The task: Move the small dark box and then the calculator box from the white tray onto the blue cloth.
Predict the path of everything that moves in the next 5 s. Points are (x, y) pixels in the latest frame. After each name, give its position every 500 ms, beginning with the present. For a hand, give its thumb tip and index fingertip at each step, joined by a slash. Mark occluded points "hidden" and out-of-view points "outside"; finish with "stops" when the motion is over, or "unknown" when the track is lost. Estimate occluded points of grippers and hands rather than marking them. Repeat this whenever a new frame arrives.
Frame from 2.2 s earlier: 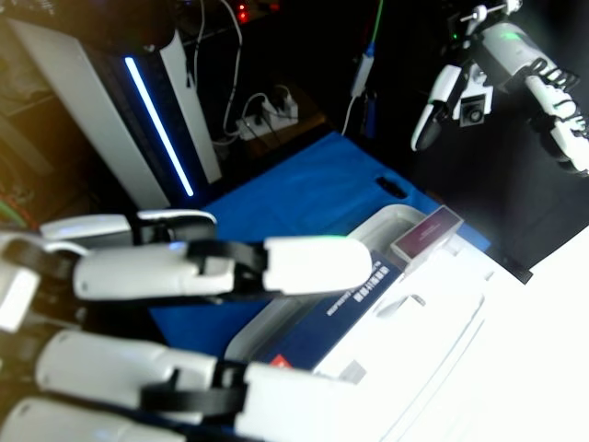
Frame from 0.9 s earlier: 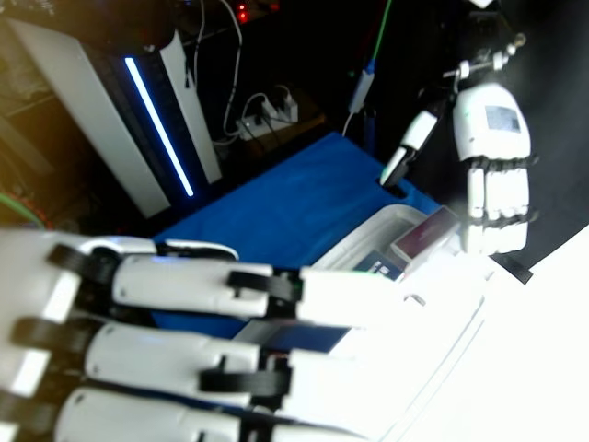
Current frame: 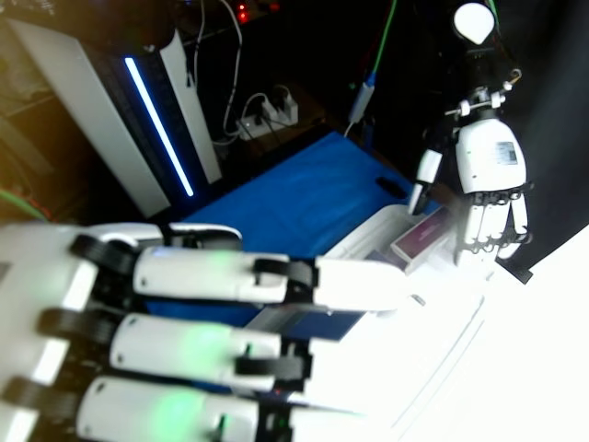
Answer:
small maroon and gray box: (432, 244) (421, 219) (410, 194) (399, 169) (351, 150) (317, 152) (314, 161) (318, 167) (322, 171) stops
left robot hand: (239, 240)/(408, 286) (239, 238)/(407, 283) (239, 235)/(406, 280) (239, 233)/(406, 277) (243, 233)/(408, 282) (243, 234)/(408, 286) (244, 230)/(411, 283) (243, 230)/(409, 283) (243, 229)/(410, 281) (259, 247)/(411, 325) (281, 274)/(407, 389)
right robot hand: (412, 213)/(459, 262) (412, 192)/(448, 238) (412, 170)/(437, 213) (412, 149)/(425, 188) (366, 125)/(374, 161) (333, 126)/(339, 158) (325, 137)/(331, 172) (322, 140)/(331, 185) (318, 142)/(331, 197) (324, 142)/(356, 204) (339, 145)/(404, 207)

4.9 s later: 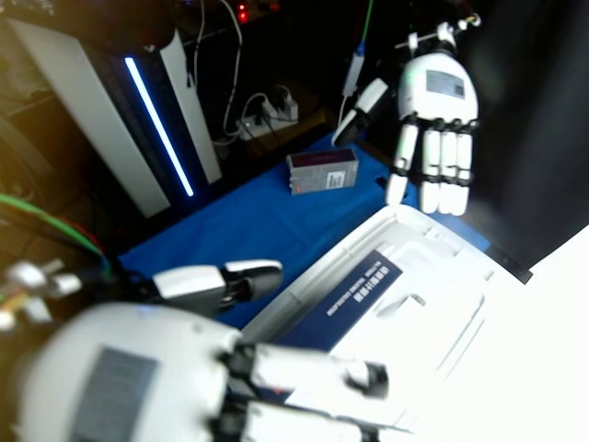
navy and white calculator box: (331, 331) (331, 331) (326, 328) (313, 313) (302, 290) (280, 254) (264, 225) (249, 217) (240, 229) (239, 231) (237, 234)
left robot hand: (280, 275)/(408, 391) (284, 276)/(399, 383) (276, 304)/(365, 379) (261, 326)/(326, 366) (253, 308)/(317, 341) (236, 262)/(301, 293) (225, 216)/(282, 254) (216, 203)/(265, 240) (212, 209)/(256, 244) (220, 204)/(273, 236) (230, 196)/(298, 221)
right robot hand: (335, 144)/(392, 204) (353, 146)/(441, 209) (360, 147)/(459, 206) (361, 151)/(459, 212) (365, 162)/(462, 223) (378, 168)/(478, 226) (383, 169)/(486, 225) (386, 169)/(489, 223) (386, 170)/(487, 224) (385, 171)/(484, 225) (385, 172)/(481, 226)

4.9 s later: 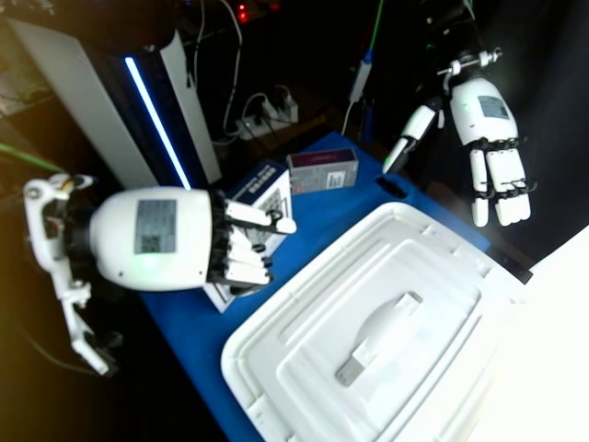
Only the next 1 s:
left robot hand: (228, 198)/(294, 227) (238, 190)/(312, 200) (253, 184)/(339, 183)

